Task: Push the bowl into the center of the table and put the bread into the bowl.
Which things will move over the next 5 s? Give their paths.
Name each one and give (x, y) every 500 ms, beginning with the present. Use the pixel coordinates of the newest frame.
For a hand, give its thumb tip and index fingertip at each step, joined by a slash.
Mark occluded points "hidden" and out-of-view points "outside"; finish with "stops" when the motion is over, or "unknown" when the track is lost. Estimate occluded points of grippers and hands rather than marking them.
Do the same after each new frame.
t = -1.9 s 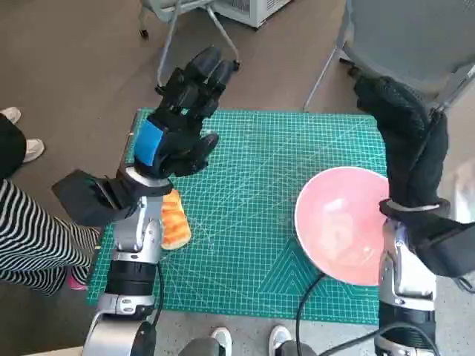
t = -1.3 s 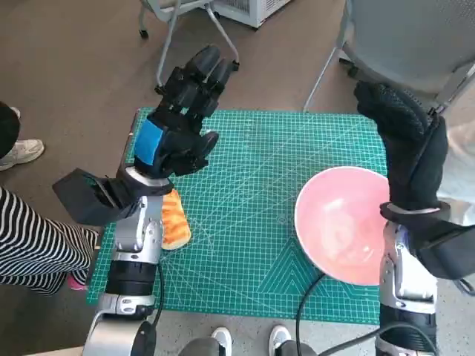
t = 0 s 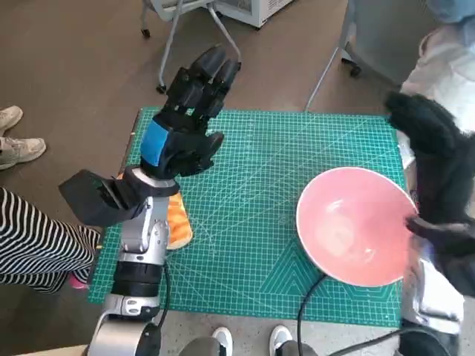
pink bowl: (356, 225) (356, 225) (356, 225) (349, 220) (331, 207) (308, 195) (287, 185) (277, 180) stops
left robot hand: (220, 136)/(221, 48) (220, 136)/(220, 50) (220, 136)/(220, 50) (217, 136)/(218, 50) (211, 136)/(211, 49) (204, 136)/(202, 50) (198, 138)/(193, 51) (195, 139)/(188, 54) (199, 140)/(192, 55) (206, 140)/(200, 54) (215, 132)/(210, 36)
right robot hand: (472, 136)/(413, 98) outside outside (461, 209)/(445, 187) (428, 190)/(403, 169) (404, 164)/(373, 144) (385, 138)/(351, 122) (373, 125)/(339, 113) (396, 117)/(357, 98) (439, 108)/(390, 77) (442, 105)/(384, 65)
human hand on the left: outside outside outside outside outside outside outside outside outside (13, 128)/(14, 145) (25, 142)/(24, 154)
human hand on the right: outside (402, 4)/(394, 16) (419, 39)/(414, 55) (435, 53)/(429, 71) (448, 36)/(438, 53) (448, 32)/(439, 45) (447, 37)/(439, 47) stops

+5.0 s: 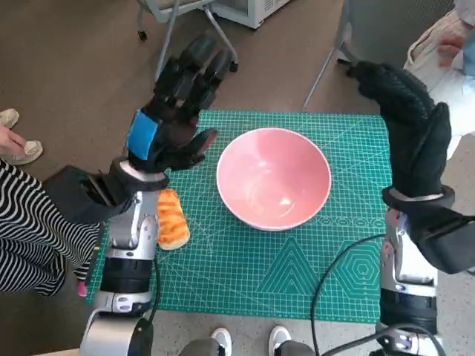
long striped bread: (170, 219) (170, 219) (170, 219) (170, 219) (170, 219) (170, 219) (170, 219) (170, 219) (170, 219) (185, 206) (211, 186)
left robot hand: (215, 132)/(210, 36) (219, 134)/(221, 30) (212, 137)/(219, 34) (172, 161)/(200, 80) (124, 190)/(178, 137) (132, 206)/(188, 166) (139, 219)/(195, 191) (147, 224)/(195, 204) (154, 229)/(195, 218) (170, 219)/(211, 209) (193, 197)/(238, 185)
right robot hand: (442, 105)/(384, 65) (428, 102)/(372, 68) (414, 102)/(361, 72) (412, 103)/(359, 73) (413, 105)/(358, 73) (416, 104)/(360, 73) (418, 105)/(362, 73) (421, 108)/(365, 76) (424, 112)/(368, 80) (427, 114)/(370, 82) (430, 115)/(372, 83)
human hand on the left: (25, 142)/(24, 154) (22, 158)/(25, 174) (27, 158)/(26, 173) outside outside outside (11, 155)/(10, 170) (11, 157)/(10, 171) (12, 159)/(9, 172) stops
human hand on the right: (447, 39)/(438, 50) (446, 30)/(437, 40) (450, 15)/(441, 30) outside outside outside outside outside outside outside outside

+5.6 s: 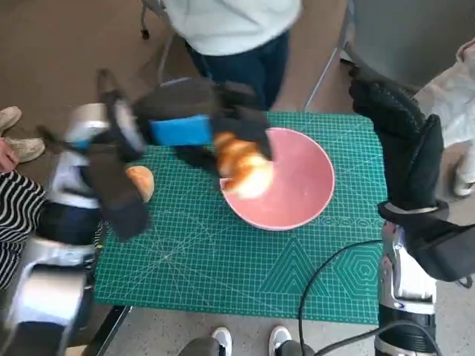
long striped bread: (242, 161) (257, 169) (273, 176) (285, 182) (283, 185) (272, 196) (276, 196) stops
left robot hand: (220, 172)/(269, 156) (236, 178)/(283, 163) (252, 184)/(297, 170) (263, 187)/(310, 169) (248, 175)/(309, 136) (201, 158)/(257, 97) (134, 167)/(178, 100) (114, 182)/(155, 116) (120, 196)/(159, 138) (128, 209)/(166, 159) (132, 210)/(165, 173)
right robot hand: (434, 116)/(374, 84) (436, 121)/(378, 87) (437, 125)/(381, 90) (439, 129)/(384, 93) (440, 130)/(384, 93) (443, 130)/(386, 92) (444, 129)/(385, 93) (441, 128)/(382, 94) (438, 128)/(381, 95) (440, 128)/(383, 94) (444, 128)/(386, 93)
human hand on the left: (17, 157)/(13, 169) (16, 159)/(10, 172) (15, 160)/(8, 175) (14, 162)/(6, 177) (12, 163)/(5, 178) (10, 163)/(6, 176) outside outside outside (10, 156)/(9, 171) (11, 157)/(9, 172)

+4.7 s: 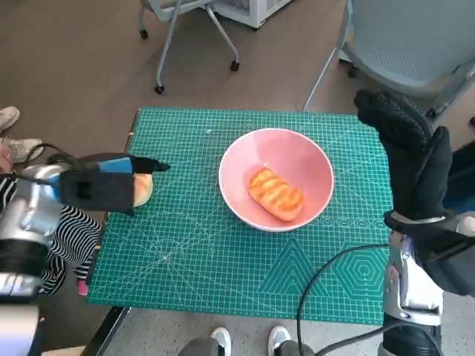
round bread bun: (134, 185) (131, 186) (131, 183) (145, 164) (186, 143) (241, 143) (265, 155) (258, 169) (252, 174) stops
left robot hand: (132, 214)/(168, 167) (132, 208)/(162, 177) (134, 198)/(158, 181) (147, 175)/(170, 160) (185, 158)/(209, 147) (238, 156)/(266, 149) (257, 166)/(294, 159) (255, 177)/(309, 151) (257, 170)/(306, 119) (259, 151)/(289, 80) (261, 132)/(272, 40)
right robot hand: (442, 128)/(384, 93) (445, 128)/(388, 93) (447, 128)/(390, 93) (447, 131)/(390, 96) (448, 132)/(391, 97) (450, 133)/(394, 99) (457, 137)/(398, 101) (462, 140)/(403, 103) (465, 132)/(406, 94) (469, 118)/(408, 78) (472, 103)/(410, 62)
human hand on the left: (10, 156)/(9, 171) (11, 158)/(9, 172) (12, 159)/(9, 174) (14, 158)/(9, 174) (14, 160)/(9, 173) (13, 160)/(7, 174) (11, 162)/(5, 175) (16, 162)/(9, 176) (25, 162)/(19, 176) (35, 163)/(30, 178) (45, 165)/(40, 179)

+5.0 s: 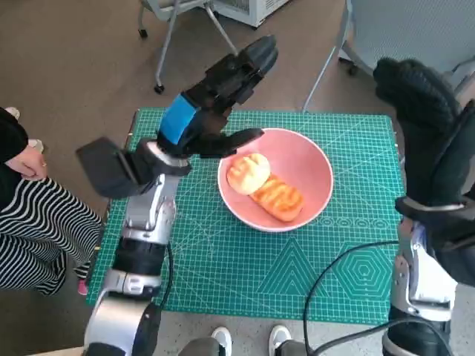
left robot hand: (261, 132)/(272, 40) (245, 134)/(257, 42) (238, 131)/(248, 40) (234, 127)/(240, 36) (234, 129)/(243, 38) (235, 131)/(245, 42) (231, 131)/(242, 43) (229, 133)/(240, 45) (228, 135)/(238, 47) stops
right robot hand: (472, 103)/(410, 62) (466, 91)/(403, 52) (462, 89)/(400, 51) (459, 89)/(397, 51) (457, 90)/(396, 52) (456, 90)/(396, 53) (455, 90)/(394, 54) (452, 91)/(392, 55) (449, 93)/(390, 57) (448, 95)/(389, 59) (448, 97)/(390, 62)
human hand on the left: (45, 165)/(40, 179) (50, 167)/(46, 181) (32, 172)/(27, 187) (7, 177)/(3, 194) outside outside outside outside (7, 106)/(4, 119) (24, 88)/(25, 100) (54, 58)/(61, 70)

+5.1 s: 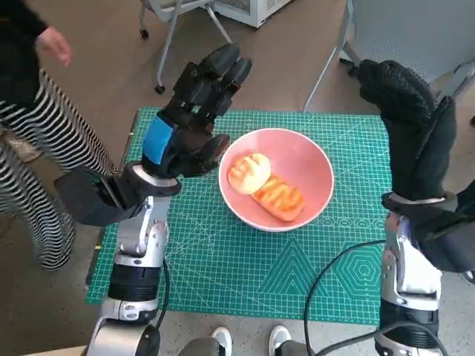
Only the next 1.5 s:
human hand on the left: (59, 52)/(68, 64) (76, 31)/(87, 43) (84, 36)/(94, 48) (80, 52)/(90, 65)

